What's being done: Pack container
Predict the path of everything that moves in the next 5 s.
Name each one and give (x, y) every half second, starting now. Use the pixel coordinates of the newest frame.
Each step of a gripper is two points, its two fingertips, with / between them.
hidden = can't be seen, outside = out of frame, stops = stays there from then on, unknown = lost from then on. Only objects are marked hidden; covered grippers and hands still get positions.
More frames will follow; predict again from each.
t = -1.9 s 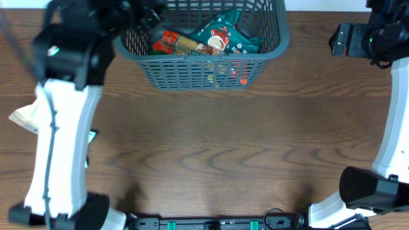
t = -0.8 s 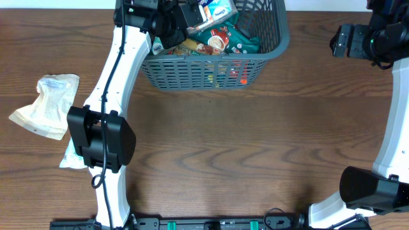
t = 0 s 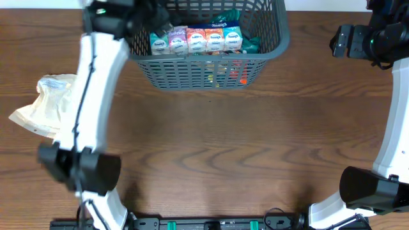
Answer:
beige and brown pouch: (49, 106) (49, 106) (49, 106) (49, 106) (49, 106) (49, 104) (54, 85) (64, 38) (137, 23) (179, 16) (175, 19)
left gripper: (148, 3)/(166, 31) (26, 40)/(73, 40) (5, 63)/(49, 63) (23, 83)/(58, 83) (28, 89)/(59, 89) (40, 92)/(56, 92) (50, 75)/(58, 75) (58, 29)/(66, 29) (129, 17)/(136, 22) (171, 11)/(182, 26) (160, 8)/(177, 30)

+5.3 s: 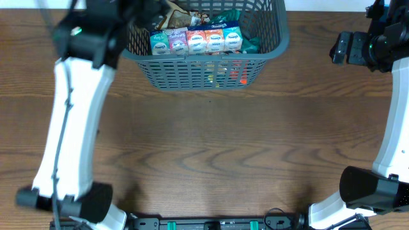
small light teal packet: hidden (78, 148) (78, 148) (78, 148) (78, 148) (78, 148) (81, 148) (85, 133) (91, 97) (115, 14) (179, 3)
left gripper: (142, 0)/(160, 19) (31, 70)/(78, 70) (40, 91)/(81, 91) (49, 112)/(84, 112) (58, 133)/(87, 133) (66, 139)/(93, 139) (76, 141)/(89, 141) (79, 125)/(89, 125) (82, 89)/(93, 89) (105, 13)/(114, 14) (171, 7)/(177, 15)

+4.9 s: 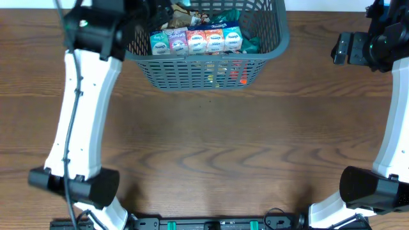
small light teal packet: (179, 3) hidden hidden (202, 18) stops
left gripper: (165, 6)/(171, 14) (196, 10)/(201, 17) (194, 15)/(206, 31) (146, 13)/(167, 41) (70, 38)/(110, 51) (52, 77)/(99, 77) (74, 117)/(116, 117) (79, 127)/(120, 127) (81, 129)/(120, 129) stops
right gripper: (332, 52)/(374, 56) (330, 54)/(372, 58) (328, 56)/(371, 60) (333, 33)/(376, 37) (330, 22)/(373, 27) (315, 58)/(357, 63) (298, 115)/(338, 119) (293, 133)/(332, 136) (291, 140)/(329, 143) (292, 151)/(335, 151) (293, 162)/(344, 157)

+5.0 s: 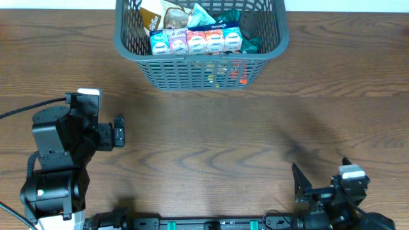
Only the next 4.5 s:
left gripper: (82, 130)/(121, 130) (82, 130)/(121, 130) (82, 130)/(121, 130) (82, 130)/(121, 130) (83, 135)/(122, 135) (91, 131)/(131, 134) (102, 124)/(141, 130) (107, 123)/(145, 130) stops
right gripper: (294, 164)/(345, 158) (283, 134)/(329, 131) (281, 126)/(326, 124) stops

